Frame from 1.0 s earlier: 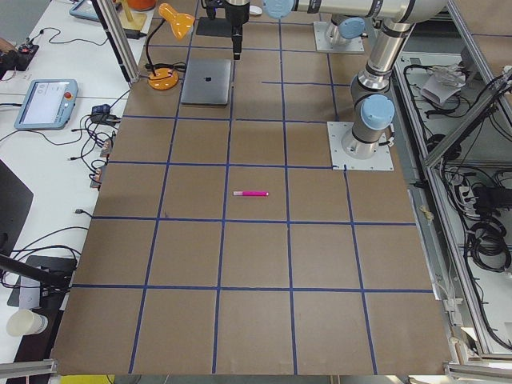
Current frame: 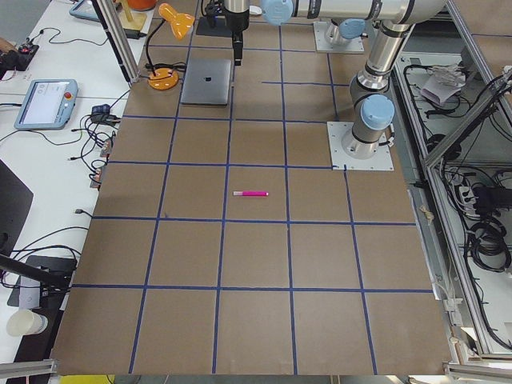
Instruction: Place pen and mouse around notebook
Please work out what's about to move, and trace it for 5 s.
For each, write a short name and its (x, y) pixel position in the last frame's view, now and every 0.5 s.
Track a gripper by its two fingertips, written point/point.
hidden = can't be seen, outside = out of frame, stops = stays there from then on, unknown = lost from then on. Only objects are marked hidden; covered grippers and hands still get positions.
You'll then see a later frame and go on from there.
pink pen: (251, 194) (251, 194) (251, 194) (251, 194) (251, 192) (251, 191) (244, 170) (233, 142) (228, 114) (234, 96) (246, 82)
white computer mouse: (252, 10) (252, 10) (252, 10) (252, 10) (252, 10) (252, 10) (251, 9) (248, 7) (228, 12) (220, 18) (218, 24)
left gripper: (238, 66)/(238, 62) (238, 117)/(238, 112) (239, 167)/(239, 162) (245, 196)/(245, 190) (246, 196)/(246, 191) (246, 194)/(246, 190) (240, 173)/(239, 170) (233, 146)/(230, 142) (229, 116)/(226, 114) (236, 96)/(232, 95) (248, 82)/(244, 81)
right gripper: outside outside outside outside outside (253, 14)/(253, 7) (251, 13)/(251, 6) (248, 12)/(248, 5) (228, 16)/(228, 9) (220, 21)/(220, 14) (218, 26)/(218, 20)

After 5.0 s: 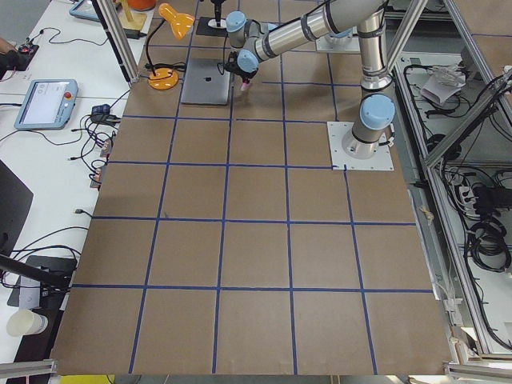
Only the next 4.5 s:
left gripper: (248, 82)/(244, 81) (251, 82)/(246, 80) (254, 82)/(248, 80) (254, 75)/(248, 74) (253, 69)/(248, 68) (251, 68)/(248, 66) (248, 67)/(247, 64) stops
right gripper: (218, 26)/(218, 20) (222, 20)/(222, 14) (227, 13)/(227, 7) outside outside outside outside outside outside outside

